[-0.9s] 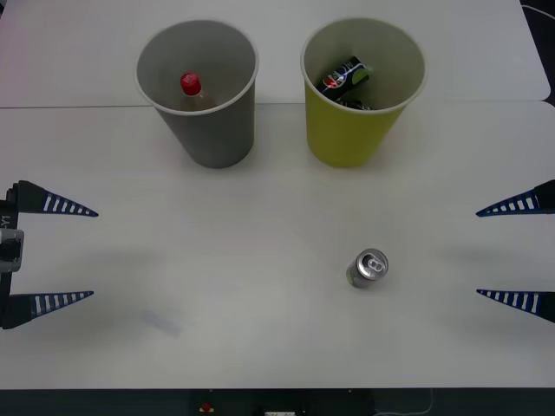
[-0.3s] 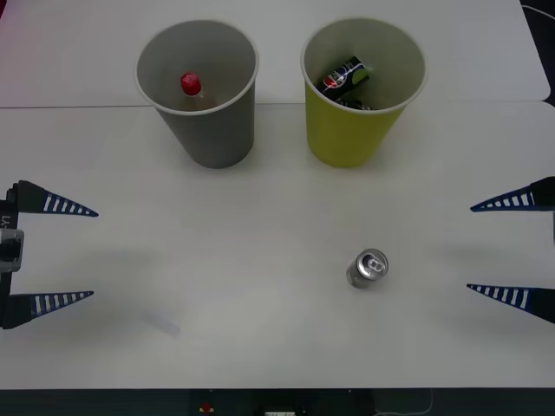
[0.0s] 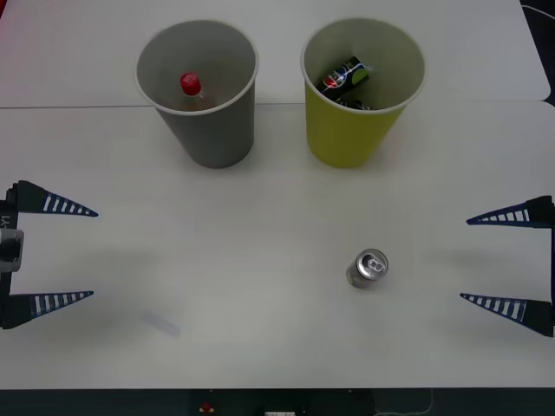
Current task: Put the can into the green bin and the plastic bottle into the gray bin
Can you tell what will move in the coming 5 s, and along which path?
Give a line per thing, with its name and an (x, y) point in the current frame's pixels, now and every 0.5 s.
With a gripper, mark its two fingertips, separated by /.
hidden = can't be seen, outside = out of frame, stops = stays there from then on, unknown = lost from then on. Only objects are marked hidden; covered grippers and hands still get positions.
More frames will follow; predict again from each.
black Pepsi can: (367, 269) (367, 269) (367, 269) (367, 269) (367, 269) (367, 269) (368, 269) (369, 269) (379, 265) (391, 260) (431, 235)
robot's right gripper: (466, 292)/(471, 225) (456, 304)/(464, 238) (431, 306)/(444, 245) (398, 303)/(413, 247) (371, 299)/(388, 247) (350, 294)/(369, 244) (352, 279)/(360, 258) (355, 270)/(356, 267) (360, 267)/(361, 264) (373, 256)/(375, 253) (413, 228)/(415, 225)

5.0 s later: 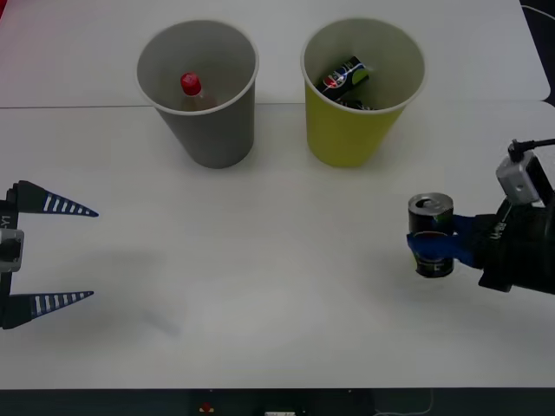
black Pepsi can: (431, 235) (452, 178) (444, 110) (416, 60) (381, 44) (352, 75) (347, 101) (350, 106) stops
robot's right gripper: (413, 228)/(415, 225) (433, 171)/(435, 169) (434, 107)/(436, 104) (398, 56)/(401, 54) (359, 41)/(362, 40) (343, 53)/(373, 31) (350, 55)/(388, 23) (391, 85)/(422, 39) (446, 165)/(463, 100) (479, 228)/(488, 155) (494, 268)/(498, 194)

